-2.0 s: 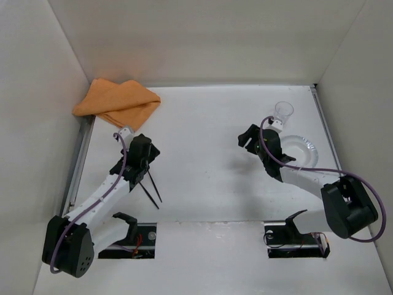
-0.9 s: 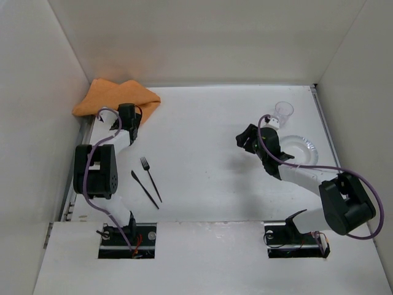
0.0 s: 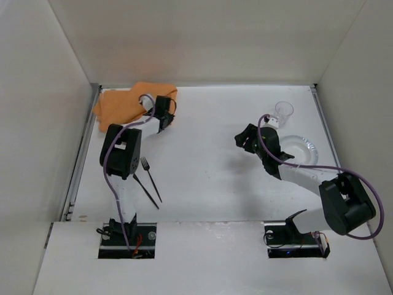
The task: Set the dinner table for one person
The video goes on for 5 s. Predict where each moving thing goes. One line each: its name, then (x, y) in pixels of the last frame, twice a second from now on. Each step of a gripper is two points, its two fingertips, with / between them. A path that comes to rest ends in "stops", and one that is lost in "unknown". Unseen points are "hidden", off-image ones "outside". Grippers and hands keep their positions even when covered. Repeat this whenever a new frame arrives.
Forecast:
orange cloth placemat: (134, 107) (165, 115) (185, 123) (189, 125) (189, 125) (189, 125) (181, 132) (181, 133) (181, 133) (193, 131) (207, 130)
robot's left gripper: (168, 121)/(170, 119) (204, 150)/(209, 149) (188, 124)/(198, 121) (188, 118)/(199, 115) (172, 141)/(184, 137) (173, 146)/(184, 140) (161, 148)/(169, 141) (159, 157)/(168, 150) (165, 164)/(174, 159) (167, 157)/(169, 156) (157, 154)/(158, 153)
robot's right gripper: (236, 136)/(246, 140) (241, 131)/(252, 136) (233, 140)/(240, 143) (218, 144)/(227, 148) (215, 144)/(224, 147) (207, 150)/(208, 151) (171, 171)/(181, 171) (205, 120)/(217, 124) (205, 124)/(210, 127) (225, 121)/(226, 121) (247, 155)/(248, 156)

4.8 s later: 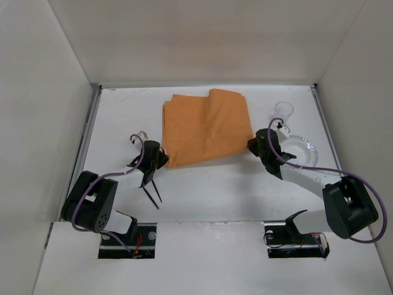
white plate: (297, 153) (297, 153) (297, 153) (297, 153) (297, 153) (297, 153) (297, 153) (297, 153) (297, 153) (294, 150) (292, 146)
robot's left gripper: (164, 156)/(165, 155) (148, 158)/(152, 154) (151, 164)/(160, 160) (155, 159)/(158, 157) (162, 136)/(171, 131) (182, 157)/(187, 155) (179, 165)/(185, 163) (182, 164)/(190, 163) (185, 163)/(192, 162) stops
robot's right gripper: (250, 141)/(250, 141) (245, 159)/(253, 164) (251, 158)/(262, 165) (255, 162)/(255, 162) (255, 148)/(259, 150) (212, 158)/(214, 159) (219, 157)/(226, 160) (302, 153)/(307, 164) (297, 168)/(302, 180) (297, 164)/(298, 168) (303, 160)/(304, 161)

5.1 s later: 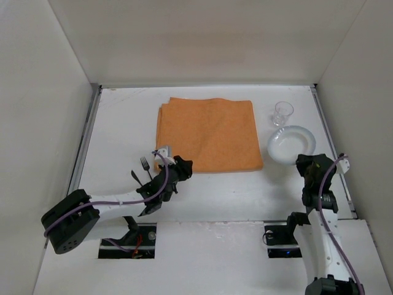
white plate: (292, 145) (216, 130) (209, 132) (202, 134) stops
clear cup: (282, 114) (282, 114) (282, 114) (282, 114) (282, 114) (282, 114) (282, 111) (280, 105) (246, 94) (240, 107) (241, 111)
robot's left gripper: (183, 162)/(191, 160) (160, 154)/(167, 151) (162, 157)/(169, 154) (163, 158)/(171, 155) (164, 159)/(171, 155) (188, 164)/(195, 165) (192, 164)/(200, 165) (191, 163)/(199, 164) (190, 162)/(199, 163) stops
robot's right gripper: (300, 155)/(300, 156) (230, 132)/(231, 133) (218, 134)/(219, 135) (214, 138)/(215, 139) (222, 135)/(230, 142) (286, 111)/(288, 113) (290, 109)/(297, 115) (291, 117)/(291, 117) (256, 94)/(256, 94) (250, 107)/(251, 107) (246, 107)/(256, 110)

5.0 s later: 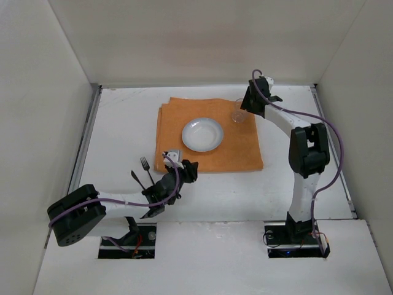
black fork: (152, 179) (152, 179) (152, 179) (152, 179) (152, 179) (155, 163) (171, 138) (176, 133) stops
robot's left gripper: (188, 161)/(197, 161) (172, 154)/(179, 153) (156, 180)/(162, 178) (150, 185)/(157, 182) (151, 182)/(153, 181) (157, 158)/(160, 158) (175, 136)/(178, 136) (175, 136)/(177, 137) (174, 140)/(179, 140) (153, 145)/(160, 142) (141, 190)/(146, 186)
robot's right gripper: (246, 107)/(256, 110) (264, 109)/(265, 109) (250, 132)/(252, 133) (245, 131)/(247, 132) (246, 131)/(250, 132) (245, 131)/(249, 132) (244, 132)/(248, 133) (244, 132)/(248, 133) (244, 132)/(248, 134) (243, 132)/(247, 134) (242, 135)/(246, 137)

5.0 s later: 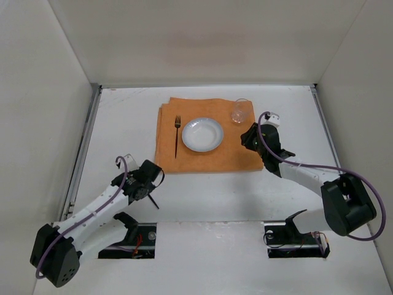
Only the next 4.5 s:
black knife: (145, 189) (145, 189) (146, 189) (161, 180) (206, 161) (229, 147) (232, 142) stops
robot's left gripper: (141, 191)/(147, 187) (146, 198)/(152, 194) (149, 196)/(151, 194) (146, 187)/(148, 185) (205, 164)/(209, 164) (231, 154)/(234, 154) (232, 146)/(235, 146) (230, 149)/(235, 149) (228, 139)/(237, 139) (150, 151)/(159, 146)
robot's right gripper: (242, 135)/(246, 137) (242, 135)/(246, 137) (243, 133)/(247, 135) (244, 132)/(248, 133) (253, 132)/(258, 135) (254, 132)/(259, 135) (254, 132)/(259, 135) (252, 132)/(259, 136) (254, 133)/(262, 137) (262, 133)/(269, 138)

